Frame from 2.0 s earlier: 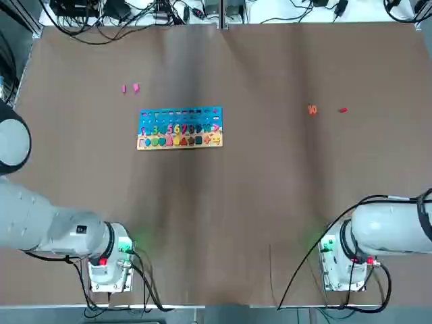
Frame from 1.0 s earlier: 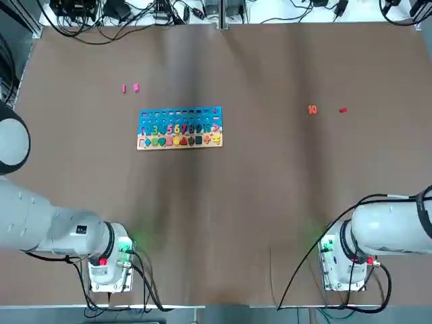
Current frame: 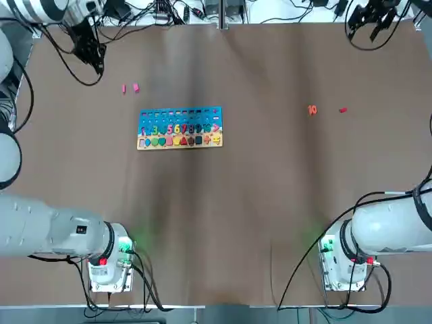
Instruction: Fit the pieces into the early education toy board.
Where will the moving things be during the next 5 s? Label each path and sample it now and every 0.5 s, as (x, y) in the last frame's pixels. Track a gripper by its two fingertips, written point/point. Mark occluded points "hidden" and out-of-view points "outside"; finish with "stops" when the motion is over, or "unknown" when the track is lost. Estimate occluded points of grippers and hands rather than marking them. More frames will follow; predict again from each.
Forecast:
blue and wooden number puzzle board: (180, 128) (180, 128) (180, 128) (180, 128) (180, 128) (180, 128) (182, 128) (188, 127) (196, 127) (205, 126) (212, 126)
left gripper: (99, 74)/(103, 73) (108, 101)/(111, 100) (119, 113)/(123, 112) (129, 121)/(132, 120) (133, 127)/(137, 126) (136, 129)/(139, 128) (139, 130)/(142, 128) (145, 129)/(148, 128) (153, 129)/(156, 128) (161, 129)/(164, 127) (169, 128)/(172, 127)
right gripper: (350, 38)/(371, 40) (333, 59)/(353, 61) (323, 77)/(343, 79) (315, 94)/(333, 96) (310, 101)/(326, 103) (308, 104)/(323, 106) (307, 106)/(321, 108) (307, 107)/(320, 109) stops

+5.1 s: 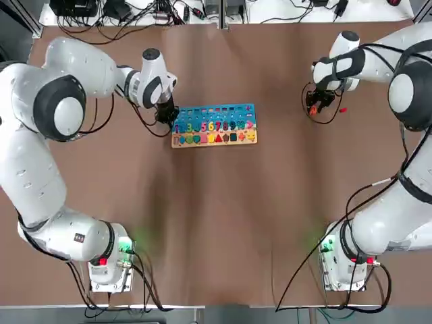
blue and wooden number puzzle board: (214, 126) (221, 125) (229, 126) (236, 126) (244, 127) (254, 127) stops
orange number 10 piece: (313, 109) (313, 109) (313, 109) (313, 109) (313, 109) (313, 109) (314, 106) (315, 103) (315, 96) (305, 97) (297, 101)
left gripper: (170, 128)/(173, 127) (178, 128)/(181, 126) (185, 129)/(188, 128) (192, 132)/(195, 130) (199, 134)/(203, 133) (210, 136)/(213, 134) (204, 118)/(209, 117) (199, 100)/(204, 99) (176, 71)/(184, 70) (147, 54)/(160, 50) (130, 51)/(145, 47)
right gripper: (308, 109)/(318, 111) (308, 109)/(318, 111) (308, 109)/(318, 111) (308, 109)/(318, 111) (308, 109)/(318, 111) (308, 109)/(318, 111) (309, 106)/(318, 108) (310, 102)/(319, 104) (311, 95)/(320, 97) (301, 96)/(310, 98) (293, 100)/(302, 102)

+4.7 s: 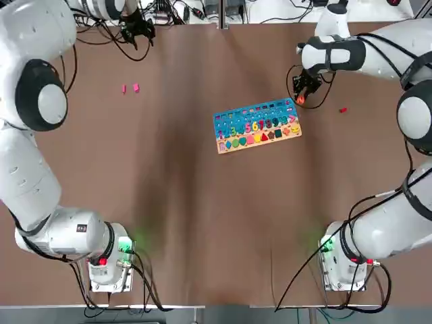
orange number 10 piece: (300, 99) (295, 102) (290, 106) (286, 113) (284, 117) (284, 119) stops
left gripper: (136, 49)/(152, 45) (125, 52)/(141, 49) (114, 56)/(130, 54) (113, 69)/(129, 67) (113, 82)/(128, 80) (115, 88)/(129, 86) (119, 91)/(129, 89) (121, 92)/(129, 90) stops
right gripper: (296, 98)/(304, 100) (291, 101)/(300, 103) (286, 105)/(294, 107) (281, 112)/(290, 114) (280, 115)/(288, 117) (280, 117)/(288, 119) stops

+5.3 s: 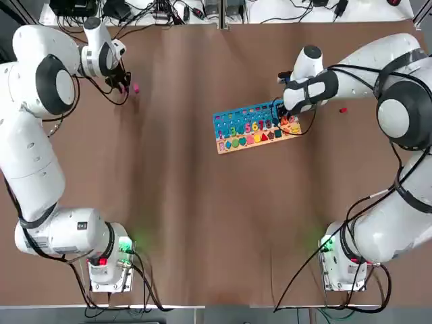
thin pink number 1 piece: (125, 89) (125, 85) (124, 82) (126, 78) (136, 72) (146, 66) (163, 70) (176, 80) (183, 90) (198, 102) (205, 109)
left gripper: (122, 92)/(128, 91) (122, 89)/(127, 87) (122, 85)/(127, 83) (124, 80)/(129, 79) (134, 75)/(139, 73) (144, 69)/(149, 67) (161, 72)/(166, 71) (174, 83)/(178, 82) (180, 93)/(185, 92) (195, 105)/(201, 104) (203, 112)/(208, 111)

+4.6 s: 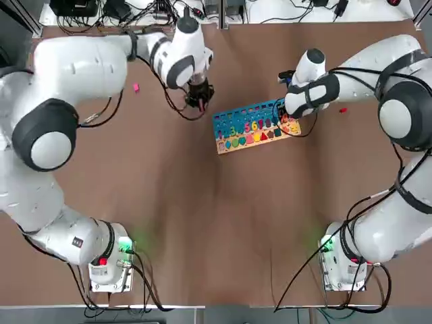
thin pink number 1 piece: (201, 105) (206, 111) (211, 115) (211, 115) (214, 118) (216, 122) (218, 124) (219, 125) stops
left gripper: (198, 107)/(204, 106) (204, 113)/(209, 112) (208, 118)/(213, 117) (208, 118)/(213, 117) (212, 121)/(217, 119) (214, 125)/(219, 124) (215, 127)/(221, 126) stops
right gripper: (280, 117)/(288, 119) (280, 117)/(288, 119) (280, 117)/(288, 119) (280, 118)/(288, 120) (280, 118)/(288, 120) (279, 118)/(288, 120) (279, 118)/(288, 120) (279, 117)/(290, 119) (279, 113)/(294, 115) (290, 101)/(308, 103) (314, 90)/(332, 92)

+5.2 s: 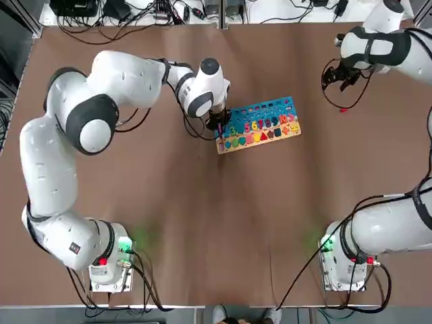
right gripper: (323, 88)/(342, 90) (330, 92)/(347, 95) (340, 93)/(356, 94) (341, 98)/(357, 99) (342, 103)/(357, 104) (342, 107)/(356, 108) (339, 109)/(352, 110) stops

